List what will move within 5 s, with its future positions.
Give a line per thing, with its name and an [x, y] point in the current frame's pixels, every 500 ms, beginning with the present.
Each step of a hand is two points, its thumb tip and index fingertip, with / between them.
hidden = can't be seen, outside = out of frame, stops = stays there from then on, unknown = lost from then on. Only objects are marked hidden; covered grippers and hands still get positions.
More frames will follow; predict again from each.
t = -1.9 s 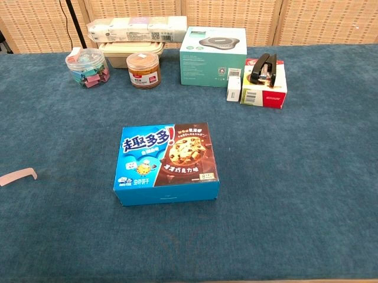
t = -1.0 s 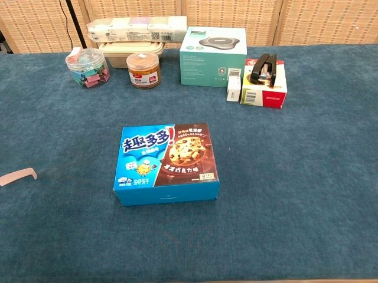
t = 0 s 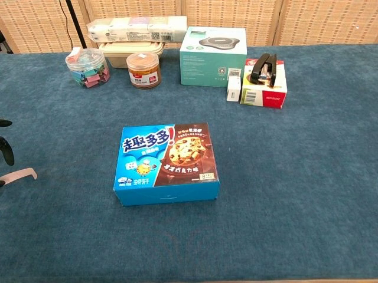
pink sticky note strip: [17, 175] [17, 175] [17, 176] [15, 181] [17, 174] [37, 149] [81, 132] [130, 130] [151, 137] [161, 137] [165, 137]
left robot hand: [3, 183]/[11, 164] [6, 185]/[10, 171] [8, 182]/[11, 173] [8, 181]/[11, 175] [11, 169]/[13, 166] [30, 142]/[33, 139] [74, 123]/[79, 121] [124, 121]/[128, 119] [146, 129]/[153, 126] [154, 125]/[175, 111] [130, 111]/[163, 67]

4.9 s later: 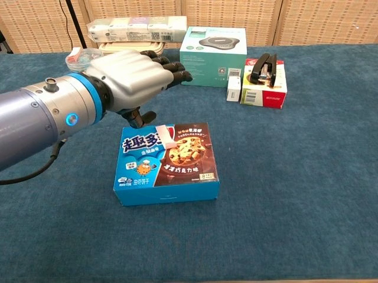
left robot hand: [154, 115]/[189, 78] [64, 102]/[93, 37] [4, 93]/[28, 10] outside outside outside outside outside outside outside outside
right robot hand: outside outside outside outside [291, 95]/[251, 104] [225, 112]/[197, 122] [188, 122]/[165, 132] [181, 126]/[160, 138] [180, 133]/[160, 145] [178, 126]/[158, 137] [180, 133]/[161, 145]

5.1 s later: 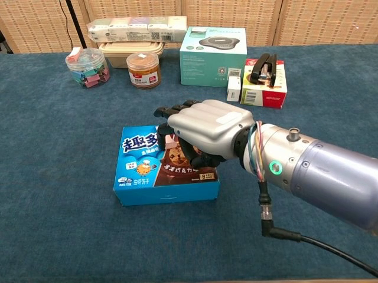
pink sticky note strip: [166, 137] [168, 137] [169, 139] [170, 141] [171, 144] [168, 152] [168, 155] [168, 156] [171, 155] [173, 154] [175, 153]
right robot hand: [181, 136]/[162, 149] [182, 133]/[162, 144] [188, 135]/[167, 146] [193, 138]/[171, 147] [199, 143]/[176, 150] [201, 146]/[178, 155] [201, 142]/[178, 152] [207, 141]/[183, 149] [211, 146]/[189, 154] [209, 151]/[190, 160] [204, 148]/[188, 159]

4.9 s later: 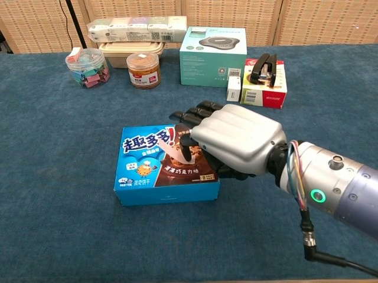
right robot hand: [204, 148]/[188, 160] [204, 149]/[187, 158] [201, 153]/[182, 162] [206, 153]/[188, 162] [210, 152]/[193, 162] [209, 153]/[192, 162] [208, 152]/[192, 162] [210, 149]/[195, 159] [210, 149]/[194, 159] [249, 134]/[212, 92] outside

